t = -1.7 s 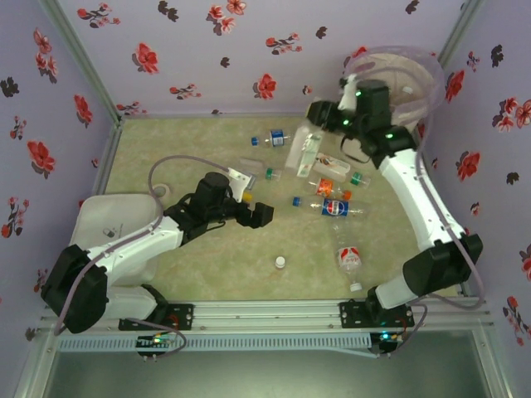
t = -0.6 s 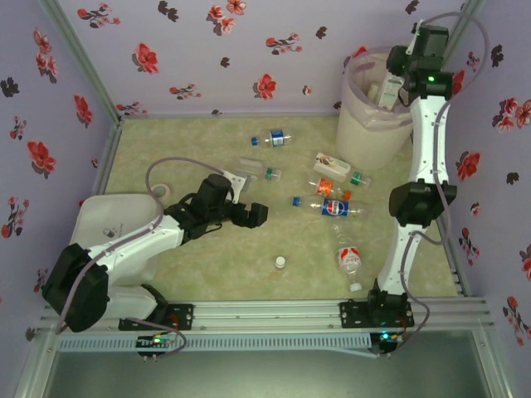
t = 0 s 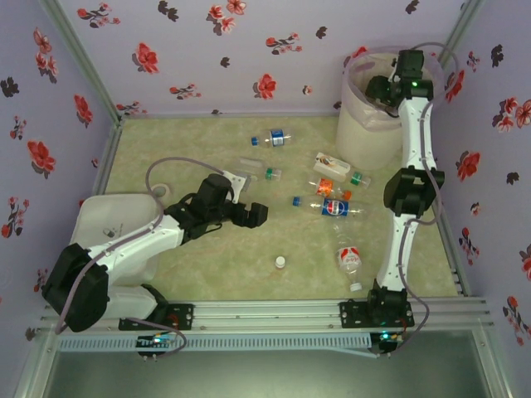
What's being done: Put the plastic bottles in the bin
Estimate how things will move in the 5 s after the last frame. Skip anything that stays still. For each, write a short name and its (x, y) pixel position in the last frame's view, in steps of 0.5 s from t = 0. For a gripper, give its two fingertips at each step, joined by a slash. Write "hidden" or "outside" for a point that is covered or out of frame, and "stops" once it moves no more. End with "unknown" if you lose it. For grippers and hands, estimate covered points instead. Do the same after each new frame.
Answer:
clear bottle with red label: (348, 255) (348, 255) (348, 255) (348, 255) (347, 255) (342, 232) (377, 149) (406, 90) (404, 90) (402, 90) (400, 94)
Pepsi bottle: (330, 206) (330, 206) (330, 206) (330, 206) (330, 206) (330, 206) (330, 213) (330, 219) stops
robot's left gripper: (241, 202)/(265, 210) (241, 204)/(266, 210) (229, 204)/(256, 204) (223, 200)/(250, 197) (223, 200)/(249, 197) (223, 200)/(249, 197) (225, 200)/(251, 195) (227, 199)/(251, 191) (217, 201)/(241, 192) stops
robot's right gripper: (372, 91)/(390, 97) (393, 65)/(422, 78) (383, 111)/(417, 117) (341, 234)/(371, 236) (334, 249)/(355, 250) (336, 239)/(351, 241) (364, 148)/(380, 151) (415, 59)/(433, 62) (407, 43)/(423, 45) (398, 68)/(412, 70) (390, 81)/(416, 88)

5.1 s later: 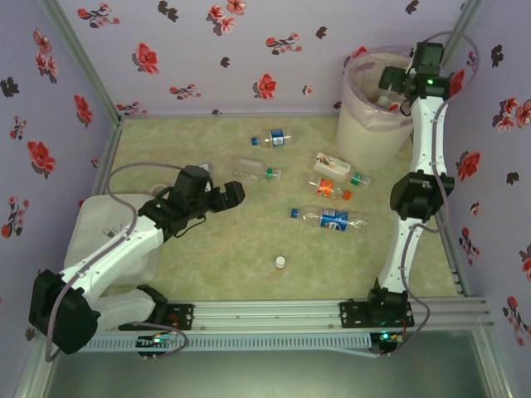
clear bottle with red label: (400, 95) (407, 95) (411, 95) (411, 95) (411, 95) (411, 95) (411, 95) (411, 95) hidden hidden hidden
Pepsi bottle: (330, 219) (330, 211) (330, 216) (330, 217) (330, 212) (332, 214) (335, 211) (361, 171) (397, 93) (388, 73) (377, 85)
robot's right gripper: (389, 80)/(418, 88) (406, 50)/(441, 60) (368, 140)/(396, 157) (362, 198)/(377, 225) (350, 203)/(359, 230) (349, 210)/(356, 230) (353, 209)/(360, 225) (386, 159)/(400, 175) (428, 50)/(455, 60) (412, 17)/(438, 19) (372, 72)/(392, 69)

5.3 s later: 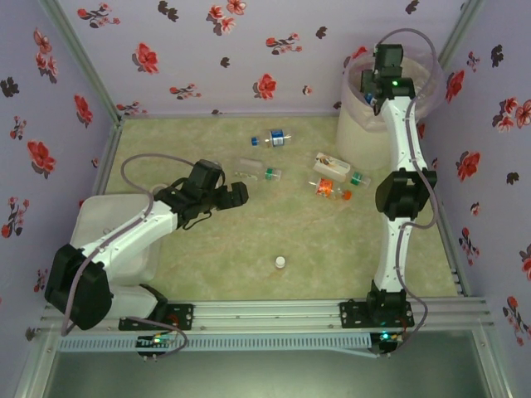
Pepsi bottle: (376, 91) (377, 95) (379, 99) (380, 100) (381, 101) (381, 101) (381, 101) (381, 101) (381, 101) hidden (381, 101)
clear bottle with green neck band: (258, 170) (258, 170) (258, 170) (258, 170) (258, 170) (252, 172) (251, 176) (259, 183) (264, 181) (312, 134) (379, 85)
robot's left gripper: (214, 199)/(242, 193) (215, 199)/(242, 193) (214, 197)/(242, 191) (232, 174)/(255, 158) (242, 178)/(259, 159) (241, 181)/(255, 167) (245, 171)/(259, 164) (258, 179)/(270, 185) (266, 177)/(276, 185) (261, 176)/(278, 186) (247, 180)/(268, 187)
robot's right gripper: (368, 81)/(387, 81) (366, 83)/(396, 87) (392, 63)/(428, 75) (377, 132)/(411, 144) (372, 158)/(405, 169) (353, 167)/(378, 177) (292, 170)/(304, 174) (268, 163)/(284, 169) (266, 165)/(277, 169) (294, 136)/(303, 138) (419, 36)/(434, 42)

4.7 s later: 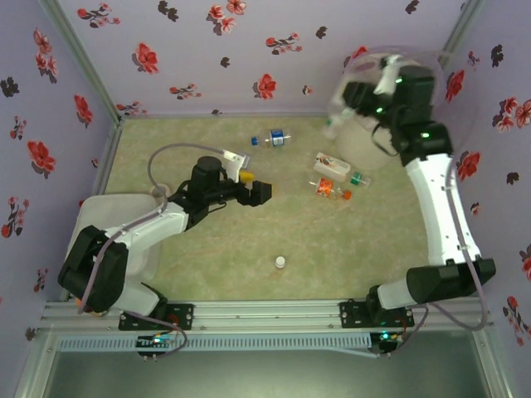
clear bottle with green neck band: (344, 104) (402, 73) (385, 85) (376, 81) stops
robot's left gripper: (255, 177)/(274, 186) (244, 181)/(266, 187) (242, 183)/(265, 189) (245, 169)/(269, 179) (243, 138)/(266, 146) (252, 130)/(274, 135) (260, 137)/(274, 141) (264, 143)/(272, 146) (246, 143)/(258, 146) (251, 137)/(276, 135) (257, 152)/(271, 151)
robot's right gripper: (346, 89)/(357, 92) (411, 41)/(425, 46) (381, 70)/(391, 75) (379, 60)/(402, 71) (395, 74)/(421, 87) (381, 114)/(406, 126) (382, 122)/(407, 135) (377, 131)/(398, 146) (321, 138)/(339, 149) (327, 147)/(347, 159) (344, 156)/(366, 168)

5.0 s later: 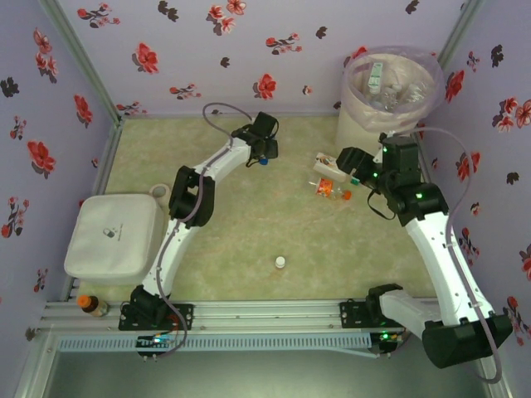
small bottle with blue label: (265, 145) (256, 151) (264, 165) (279, 157) (303, 141) (360, 91) (373, 80) (366, 88) (365, 91) (364, 95) (363, 97)
robot's left gripper: (257, 152)/(270, 151) (247, 160)/(260, 160) (255, 173)/(266, 176) (267, 171)/(277, 174) (259, 166)/(279, 168) (228, 167)/(247, 159) (205, 182)/(227, 174) (210, 187)/(233, 179) (214, 186)/(236, 178) (214, 187)/(236, 179) (211, 190)/(235, 181)
robot's right gripper: (344, 157)/(366, 169) (316, 150)/(334, 163) (281, 144)/(297, 155) (277, 144)/(287, 152) (306, 122)/(314, 129) (390, 54)/(405, 59) (375, 61)/(389, 65) (355, 88)/(368, 92) (349, 86)/(374, 94) (380, 64)/(414, 75) (356, 149)/(384, 167)

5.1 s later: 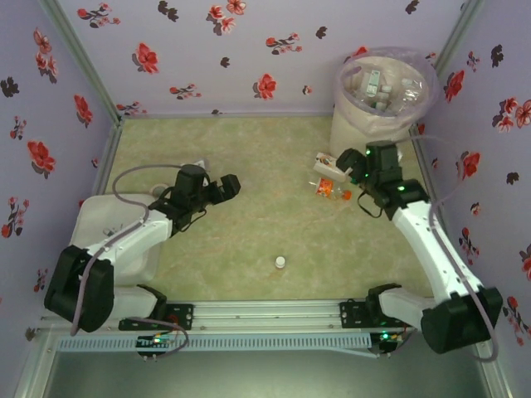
bottle with orange label and cap: (329, 188) (329, 188) (329, 187) (331, 183) (340, 166) (383, 100) (406, 70) (392, 87) (390, 92) stops
robot's left gripper: (211, 191)/(235, 182) (207, 193)/(231, 184) (202, 194)/(226, 183) (202, 195)/(226, 185) (198, 196)/(222, 185) (197, 195)/(221, 184) (188, 195)/(215, 184) (182, 195)/(211, 187) (182, 196)/(210, 188) (184, 199)/(213, 191) (191, 197)/(218, 189)
robot's right gripper: (347, 160)/(371, 179) (330, 174)/(337, 200) (327, 175)/(330, 199) (326, 181)/(328, 195) (326, 174)/(330, 186) (380, 97)/(389, 107) (396, 60)/(406, 66) (381, 73)/(403, 85) (409, 61)/(426, 70) (360, 103)/(383, 104) (324, 175)/(346, 155)

